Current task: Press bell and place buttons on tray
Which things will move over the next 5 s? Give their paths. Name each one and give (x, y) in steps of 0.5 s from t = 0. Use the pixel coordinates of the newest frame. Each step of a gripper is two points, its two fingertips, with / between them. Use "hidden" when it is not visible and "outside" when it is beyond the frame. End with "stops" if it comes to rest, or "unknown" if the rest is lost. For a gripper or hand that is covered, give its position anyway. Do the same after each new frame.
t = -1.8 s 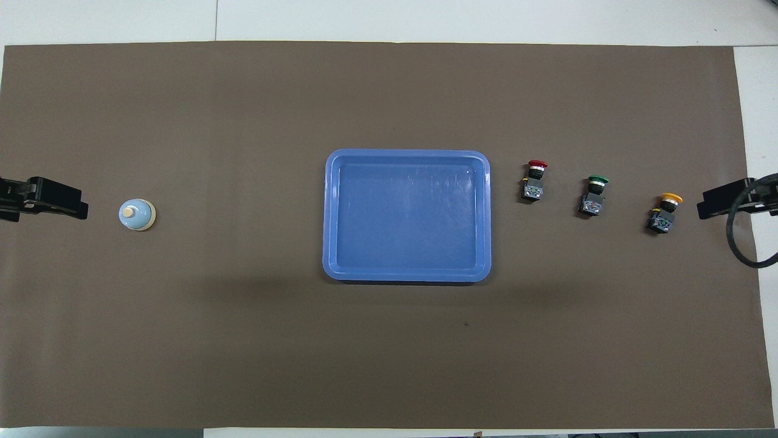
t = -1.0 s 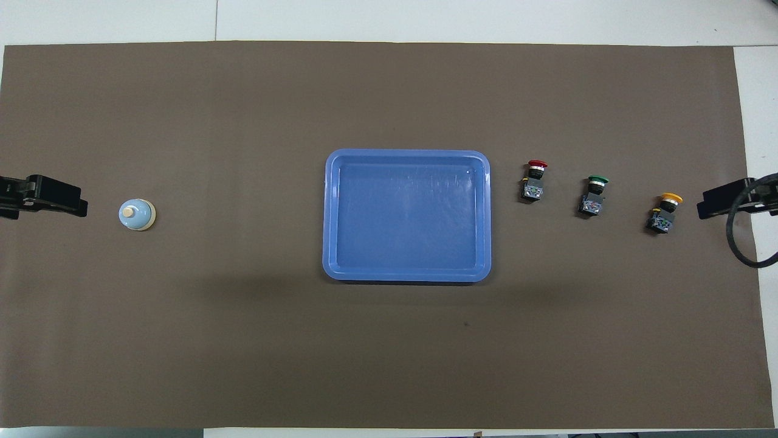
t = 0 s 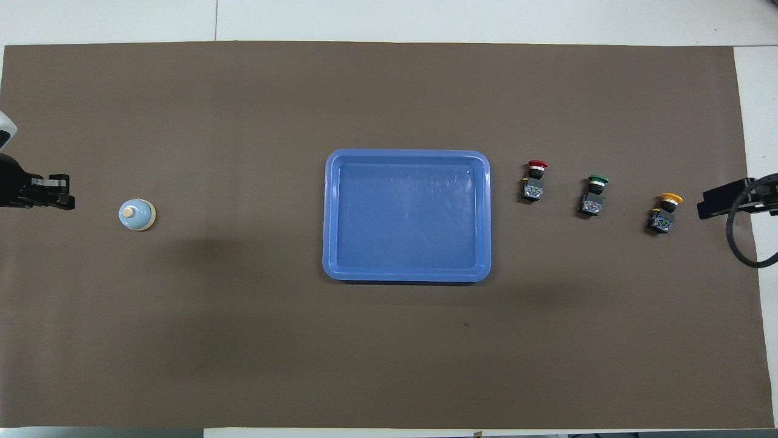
robot's left gripper: (65, 202)/(64, 202) (106, 208)/(105, 208) (117, 214)/(117, 214) (121, 212)/(121, 212) (118, 209)/(118, 209) (95, 199)/(73, 201) (98, 222)/(38, 225) (98, 214)/(37, 217) (115, 209)/(55, 211) (108, 209)/(46, 212) (107, 210)/(46, 212)
robot's right gripper: (770, 206)/(703, 210) (770, 206)/(703, 210) (770, 206)/(703, 210) (770, 206)/(703, 210) (770, 206)/(703, 210) (769, 208)/(702, 211) (709, 192)/(646, 195) (584, 174)/(536, 172) (561, 173)/(518, 171) (556, 181)/(514, 179) (545, 188)/(524, 187)

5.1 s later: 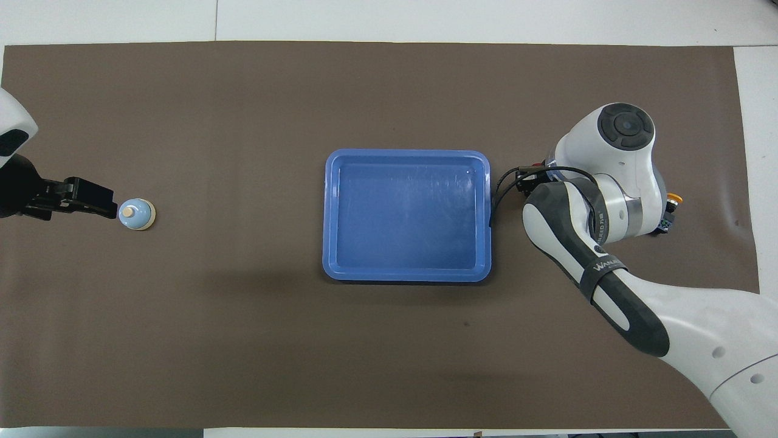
red push button: (534, 181) hidden hidden hidden (453, 215) (453, 215) (453, 215) (453, 215) (453, 215) hidden hidden
green push button: hidden hidden (593, 196) (593, 196) hidden (593, 196) (593, 196) (593, 196) (592, 193) (484, 197) hidden
robot's right gripper: (545, 190)/(527, 189) (511, 190)/(491, 191) (465, 212)/(446, 214) (462, 221)/(443, 223) (490, 211)/(444, 209) (606, 175)/(557, 171) (623, 195)/(580, 188) (608, 201)/(575, 195) (597, 201)/(578, 198) (525, 188)/(504, 187) (428, 218)/(409, 217)

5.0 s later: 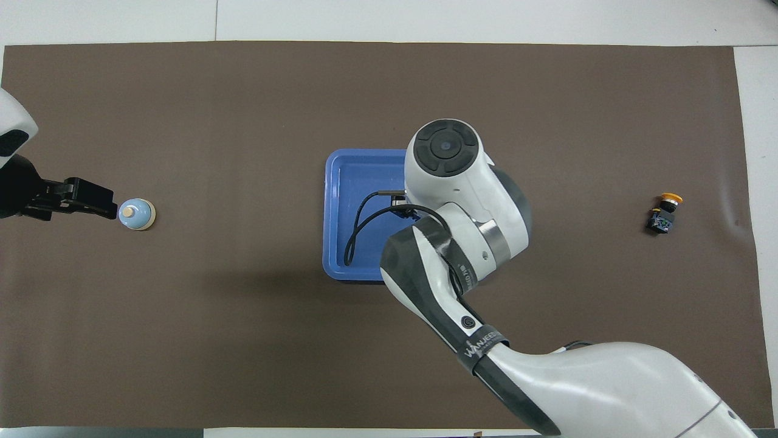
yellow push button: (664, 213) (664, 213) (664, 213) hidden (664, 213) (664, 213) (664, 212) (637, 196) (605, 178) (431, 186) hidden
robot's right gripper: (426, 218)/(406, 217) (423, 221)/(404, 220) (459, 214)/(415, 206) (596, 174)/(546, 166) (690, 184)/(642, 179) (690, 212)/(646, 205) (681, 216)/(648, 211) (667, 213)/(649, 210) (603, 178)/(582, 175) (449, 207)/(428, 204) (376, 218)/(357, 217)

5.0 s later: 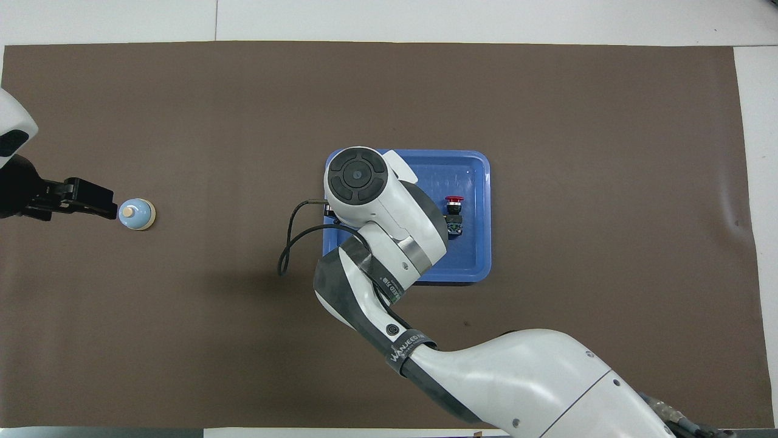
robot's left gripper: (107, 210)/(45, 213) (107, 210)/(45, 213) (107, 210)/(45, 213) (107, 210)/(45, 213) (107, 210)/(45, 213) (107, 210)/(45, 213) (107, 210)/(45, 213) (107, 210)/(45, 213) (89, 202)/(61, 204) (83, 194)/(83, 194) (107, 200)/(106, 200)
robot's right gripper: (375, 219)/(357, 218) (375, 224)/(357, 223) (458, 191)/(412, 181) (595, 169)/(542, 166) (705, 190)/(643, 194) (713, 211)/(649, 216) (730, 211)/(663, 216) stops

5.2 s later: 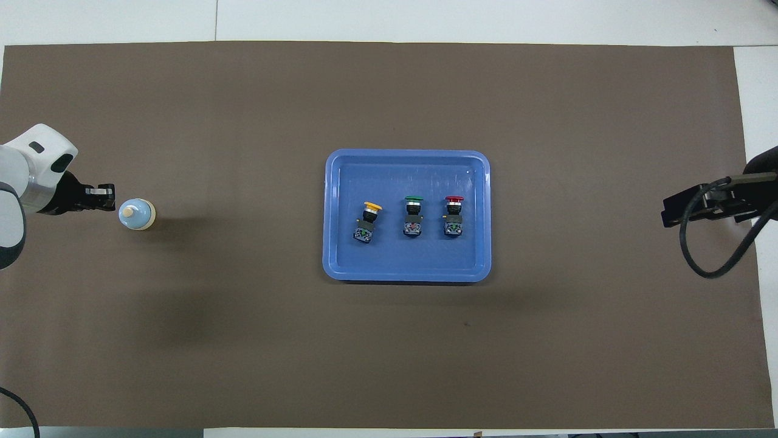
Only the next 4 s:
robot's left gripper: (108, 204)/(107, 204) (122, 208)/(122, 208) (116, 198)/(102, 200) (91, 220)/(36, 225) (99, 227)/(40, 230) (118, 213)/(58, 210) (128, 215)/(67, 209) (122, 210)/(60, 204) (120, 208)/(58, 203)

